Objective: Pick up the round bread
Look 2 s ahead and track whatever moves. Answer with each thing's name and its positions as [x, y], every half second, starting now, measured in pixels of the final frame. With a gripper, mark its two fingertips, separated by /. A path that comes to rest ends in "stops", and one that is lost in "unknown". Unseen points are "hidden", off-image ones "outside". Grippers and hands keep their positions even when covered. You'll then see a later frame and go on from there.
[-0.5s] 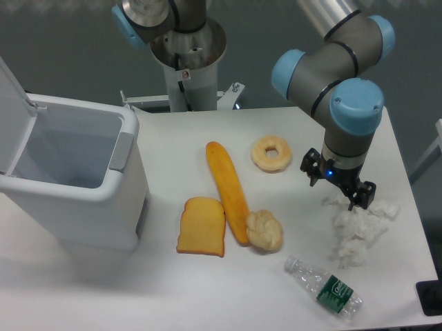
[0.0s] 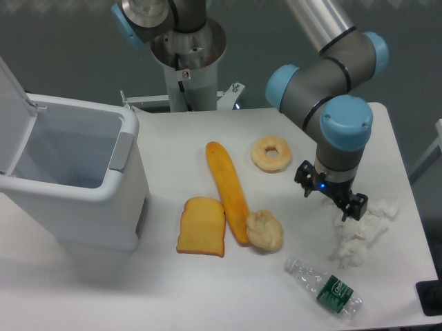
gripper: [343, 217]/[309, 195] [323, 224]/[290, 203] [285, 230]/[253, 211] [274, 232]/[243, 214] [262, 222]/[262, 222]

